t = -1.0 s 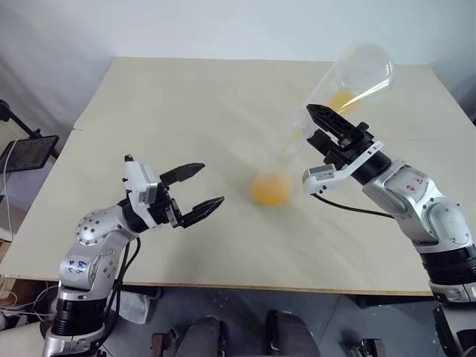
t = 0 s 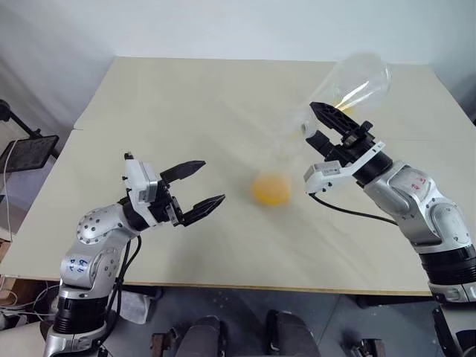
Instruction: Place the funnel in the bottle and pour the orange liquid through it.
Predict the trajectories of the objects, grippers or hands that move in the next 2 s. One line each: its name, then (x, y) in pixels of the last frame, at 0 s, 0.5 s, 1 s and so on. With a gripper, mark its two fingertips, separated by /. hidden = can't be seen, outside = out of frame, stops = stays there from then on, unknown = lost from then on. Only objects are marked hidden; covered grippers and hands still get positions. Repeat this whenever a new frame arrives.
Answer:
clear plastic carafe with orange liquid: (346, 91) (380, 106) (426, 140) (425, 164) (428, 168)
left gripper: (206, 162)/(225, 196) (205, 161)/(224, 193) (207, 158)/(225, 191) (209, 157)/(227, 191) (201, 169)/(217, 202)
right gripper: (310, 103)/(302, 130) (367, 95)/(377, 112) (429, 114)/(473, 116) (420, 143)/(474, 148) (419, 171)/(462, 160)

